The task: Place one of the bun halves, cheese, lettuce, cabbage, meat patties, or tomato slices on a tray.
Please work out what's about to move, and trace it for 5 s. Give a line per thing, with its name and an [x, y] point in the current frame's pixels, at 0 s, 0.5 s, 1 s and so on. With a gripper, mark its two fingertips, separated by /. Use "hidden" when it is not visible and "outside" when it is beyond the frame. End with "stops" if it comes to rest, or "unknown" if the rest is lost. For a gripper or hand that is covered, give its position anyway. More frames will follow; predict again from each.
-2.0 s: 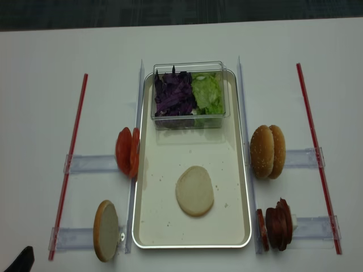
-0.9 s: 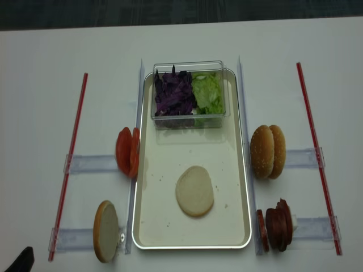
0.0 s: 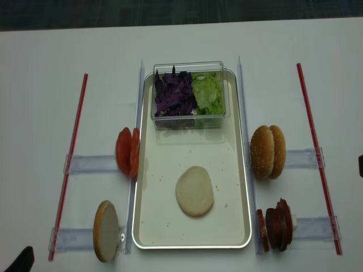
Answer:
right gripper: outside outside [314, 78]/[361, 69] [292, 57]/[332, 48] [276, 50]/[311, 41] [267, 64]/[299, 57] [261, 62]/[292, 55] [233, 70]/[260, 60] [206, 82]/[231, 68] [199, 97]/[222, 83] [200, 97]/[221, 83]

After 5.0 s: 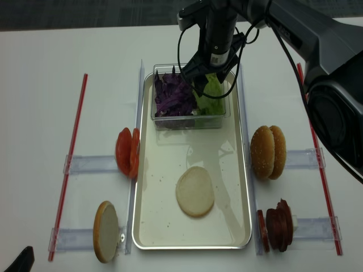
green lettuce leaf: [207, 92] [207, 92] [207, 92] [208, 94] [209, 97] [208, 96] [208, 95] [208, 94] [208, 85] [208, 68] [212, 49]
right gripper: [200, 97]/[221, 83] [200, 93]/[221, 79] [197, 94]/[217, 81] [201, 100]/[217, 90] [203, 103]/[216, 93] [205, 101]/[215, 92] [206, 97]/[214, 91] [207, 94]/[211, 90] [207, 84]/[210, 80] [206, 66]/[210, 63] [212, 49]/[215, 46]

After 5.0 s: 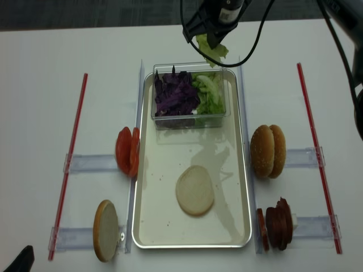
green lettuce leaf: [212, 49] [216, 56] [217, 72] [208, 111] [198, 154] [199, 184] [197, 193] stops
right gripper: [212, 49]/[215, 46] [216, 57]/[220, 54] [218, 73]/[221, 70] [208, 111]/[211, 107] [196, 152]/[200, 149] [197, 180]/[201, 177] [195, 191]/[199, 187] [192, 197]/[199, 192] [191, 199]/[202, 190] [189, 201]/[205, 188] [184, 194]/[205, 176]

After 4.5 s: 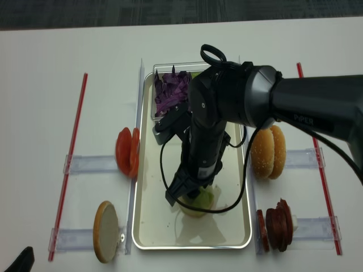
right gripper: [189, 201]/[205, 188] [184, 194]/[205, 176] [180, 187]/[204, 163] [175, 180]/[203, 151] [187, 151]/[215, 128] [200, 122]/[228, 104] [231, 91]/[260, 81] [279, 68]/[310, 65] [305, 61]/[338, 62] [315, 67]/[351, 69] [324, 74]/[362, 76]

